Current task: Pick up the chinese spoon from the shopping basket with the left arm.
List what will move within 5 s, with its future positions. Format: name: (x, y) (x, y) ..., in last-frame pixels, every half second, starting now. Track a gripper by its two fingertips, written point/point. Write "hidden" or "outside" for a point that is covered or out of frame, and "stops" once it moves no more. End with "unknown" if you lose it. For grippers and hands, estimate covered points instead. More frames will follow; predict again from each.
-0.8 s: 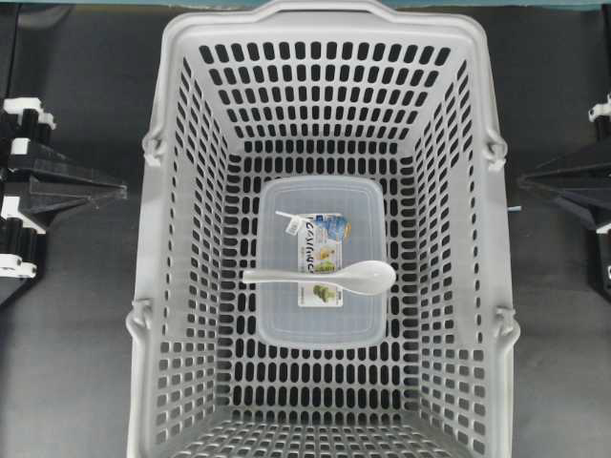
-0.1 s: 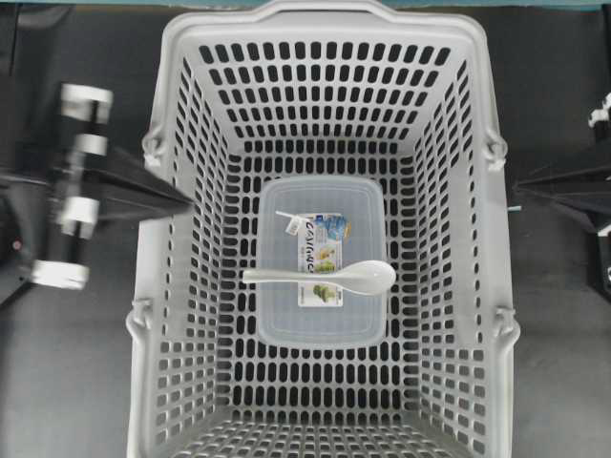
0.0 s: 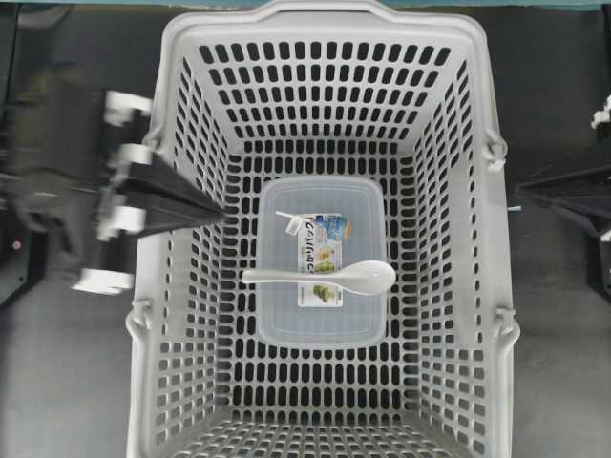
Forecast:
white chinese spoon: (329, 278) (329, 278) (329, 278) (329, 278) (325, 280) (333, 269) (338, 262) (339, 262) (341, 266) (345, 275) (346, 278)
robot's left gripper: (230, 214)/(229, 222) (302, 226)/(297, 271) (324, 242)/(321, 305) (318, 251)/(315, 310) (312, 274)/(311, 288) (326, 256)/(325, 273) (331, 246)/(330, 265) (329, 247)/(328, 266) (328, 250)/(327, 269) (337, 258)/(337, 277) unknown
robot's right gripper: (526, 200)/(525, 176) (532, 228)/(527, 150) (538, 228)/(532, 150) stops

